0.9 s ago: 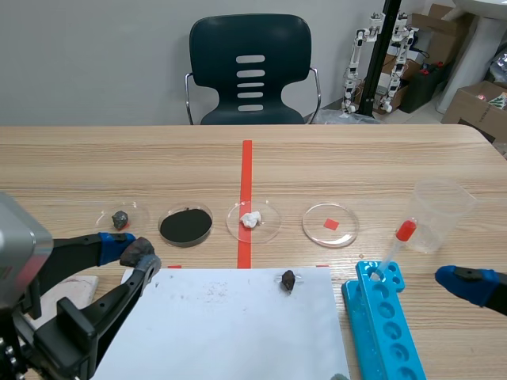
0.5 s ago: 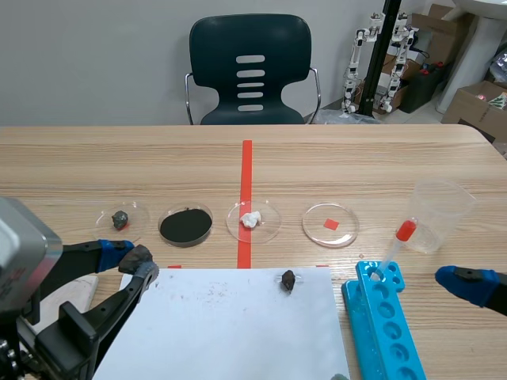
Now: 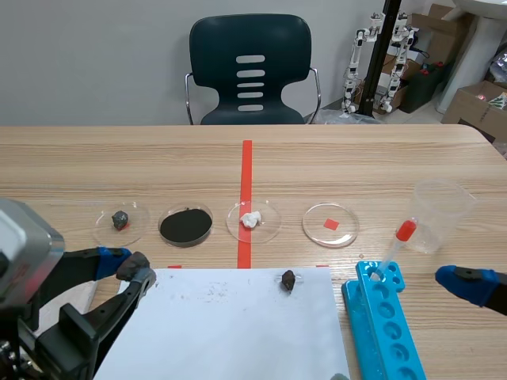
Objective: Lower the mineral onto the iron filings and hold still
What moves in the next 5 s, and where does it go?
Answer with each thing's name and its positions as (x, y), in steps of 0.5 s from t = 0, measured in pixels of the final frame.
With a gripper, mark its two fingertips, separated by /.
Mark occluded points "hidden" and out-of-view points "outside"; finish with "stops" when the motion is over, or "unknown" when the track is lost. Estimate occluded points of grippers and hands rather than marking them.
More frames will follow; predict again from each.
large dark gray-brown mineral rock: (133, 267) (158, 202) hidden (176, 210) (179, 217) (180, 221) (180, 221) (179, 219) (179, 215) (178, 211) (186, 260)
robot's left gripper: (129, 262)/(142, 272) (149, 190)/(160, 193) (188, 186)/(197, 187) (181, 207)/(189, 206) (181, 221)/(189, 221) (181, 222)/(189, 222) (181, 222)/(189, 222) (181, 222)/(189, 221) (174, 187)/(183, 187) (172, 190)/(183, 195) (182, 265)/(195, 279)

